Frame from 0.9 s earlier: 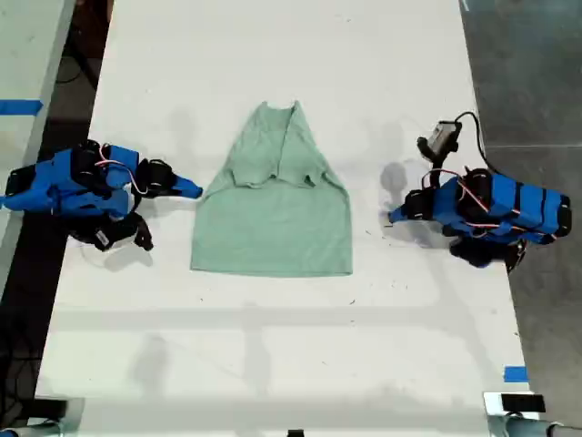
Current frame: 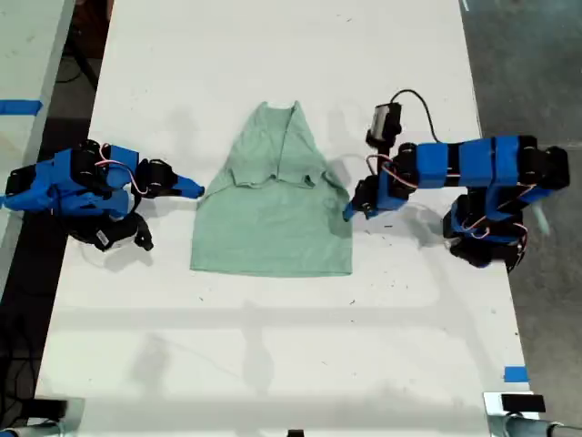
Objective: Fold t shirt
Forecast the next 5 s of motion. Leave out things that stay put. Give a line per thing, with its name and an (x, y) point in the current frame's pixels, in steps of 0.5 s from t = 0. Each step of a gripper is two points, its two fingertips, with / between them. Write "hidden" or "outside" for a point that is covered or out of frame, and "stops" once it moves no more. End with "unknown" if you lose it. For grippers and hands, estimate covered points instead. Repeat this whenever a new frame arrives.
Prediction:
green t-shirt: (274, 203) (281, 205) (287, 208) (275, 206) stops
robot's right gripper: (363, 216)/(350, 215) (355, 226)/(346, 226) (353, 219)/(350, 219) (313, 218)/(311, 218) (292, 230)/(278, 235) (308, 215)/(305, 216) (381, 216)/(379, 216) (386, 218)/(385, 218) stops

